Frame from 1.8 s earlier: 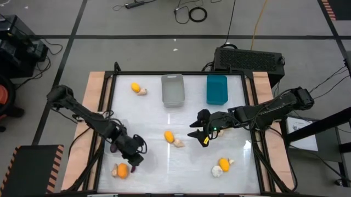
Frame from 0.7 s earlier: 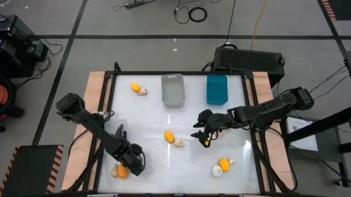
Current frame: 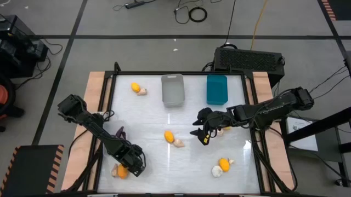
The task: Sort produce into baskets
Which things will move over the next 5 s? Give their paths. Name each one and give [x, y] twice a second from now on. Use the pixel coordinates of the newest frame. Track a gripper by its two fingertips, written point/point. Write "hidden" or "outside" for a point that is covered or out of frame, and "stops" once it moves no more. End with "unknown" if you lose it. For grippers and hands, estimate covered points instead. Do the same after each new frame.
robot's left gripper: [131, 168]/[134, 170] [138, 166]/[139, 167] [125, 140]/[127, 141] [117, 136]/[118, 137] [121, 135]/[122, 136] [126, 136]/[127, 137] [122, 137]/[126, 140] [125, 131]/[129, 136] [155, 126]/[157, 132] [157, 121]/[158, 128] [159, 107]/[161, 113]
robot's right gripper: [190, 133]/[193, 125] [190, 133]/[192, 125] [189, 132]/[192, 124] [189, 132]/[192, 124] [189, 132]/[192, 124] [189, 132]/[192, 124] [189, 132]/[192, 124] [190, 135]/[193, 128] [219, 132]/[221, 123] [228, 132]/[229, 123] [227, 131]/[227, 121]

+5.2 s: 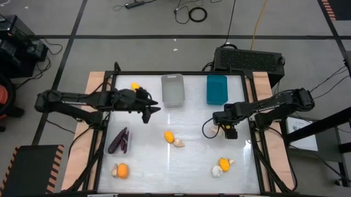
yellow lemon: [227, 125] hidden hidden hidden [178, 82] [171, 86] [170, 98] stops
robot's left gripper: [158, 103]/[161, 108] [146, 98]/[147, 104] [142, 97]/[143, 103] [142, 102]/[144, 107] [142, 99]/[144, 103] [139, 97]/[143, 100] [135, 91]/[139, 93] [132, 81]/[139, 82] [129, 81]/[140, 81] [130, 87]/[140, 86] [131, 87]/[140, 87]
robot's right gripper: [227, 130]/[227, 120] [227, 131]/[227, 122] [222, 127]/[223, 121] [186, 99]/[189, 93] [174, 86]/[178, 82] [169, 88]/[173, 84] [172, 92]/[179, 85] [177, 94]/[184, 86] [181, 105]/[188, 96] [183, 112]/[189, 102] [184, 113]/[190, 103]

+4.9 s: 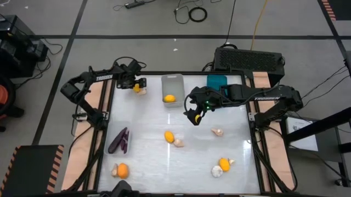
yellow lemon: [135, 87] [135, 88] [145, 73] [163, 78] hidden hidden hidden [175, 89] stops
robot's left gripper: [131, 87]/[141, 87] [132, 87]/[139, 87] [142, 73]/[148, 72] [165, 76]/[170, 77] [172, 85]/[178, 88] [172, 85]/[178, 89] [174, 91]/[175, 100] [174, 122]/[166, 130] [173, 131]/[164, 138] stops
robot's right gripper: [184, 113]/[190, 103] [184, 116]/[190, 105] [184, 118]/[190, 108] [183, 116]/[189, 106] [183, 121]/[190, 111] [184, 123]/[190, 113] [186, 127]/[192, 116] [193, 139]/[199, 128] stops

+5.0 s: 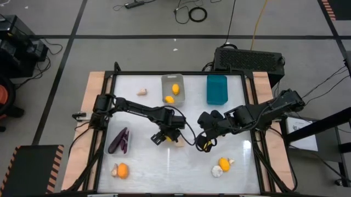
yellow lemon: [169, 136] [171, 114] [171, 80] [170, 81] [170, 88] stops
robot's left gripper: [171, 133]/[165, 138] [173, 111]/[169, 118] [170, 78]/[171, 85] [166, 80]/[171, 83] [165, 77]/[172, 83] [153, 85]/[156, 94] [151, 96]/[154, 105] [152, 96]/[155, 106] [154, 95]/[158, 105] stops
robot's right gripper: [195, 139]/[201, 128] [194, 136]/[200, 125] [193, 132]/[199, 121] [192, 131]/[199, 120] [195, 140]/[200, 128] [217, 161]/[217, 147] [227, 174]/[223, 160] [226, 168]/[227, 155] [223, 173]/[227, 161] [222, 172]/[227, 161] [220, 168]/[223, 160]

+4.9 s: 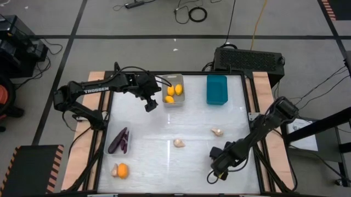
yellow lemon: hidden [201, 132] [189, 108] [178, 88] [176, 88] [176, 94] [175, 96] stops
orange fruit: [123, 171] [123, 171] [123, 171] [123, 171] hidden hidden hidden hidden hidden hidden [139, 139]
robot's left gripper: [154, 95]/[158, 105] [150, 104]/[153, 113] [139, 124]/[141, 133] [120, 140]/[128, 148] [116, 162]/[128, 166] [120, 171]/[131, 175] [114, 165]/[125, 170] [118, 168]/[128, 175] [119, 169]/[129, 175] [119, 165]/[127, 172] [138, 138]/[142, 146]
robot's right gripper: [221, 169]/[224, 161] [212, 150]/[214, 144] [181, 113]/[184, 105] [173, 86]/[177, 80] [171, 92]/[174, 86] [171, 93]/[176, 85] [172, 95]/[178, 87] [172, 96]/[178, 88] [172, 95]/[178, 87] [172, 93]/[179, 86] [175, 93]/[181, 85]

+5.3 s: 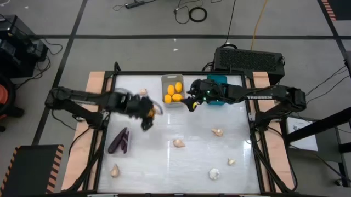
orange fruit: [150, 113] [168, 88] [171, 80] [168, 82] stops
robot's left gripper: [149, 110]/[154, 119] [168, 87]/[172, 94] [170, 78]/[175, 83] [168, 76]/[175, 83] [161, 73]/[167, 82] [144, 85]/[150, 96] [141, 91]/[146, 102] [142, 94]/[146, 106] [142, 93]/[146, 105] [141, 93]/[146, 104] [140, 92]/[147, 102]
robot's right gripper: [180, 100]/[186, 92] [185, 121]/[193, 115] [186, 127]/[195, 123] [186, 125]/[194, 122] [185, 126]/[193, 119] [181, 143]/[182, 130] [174, 148]/[175, 136] [175, 147]/[177, 136] [172, 145]/[174, 139] [181, 123]/[182, 117] [203, 94]/[206, 90]

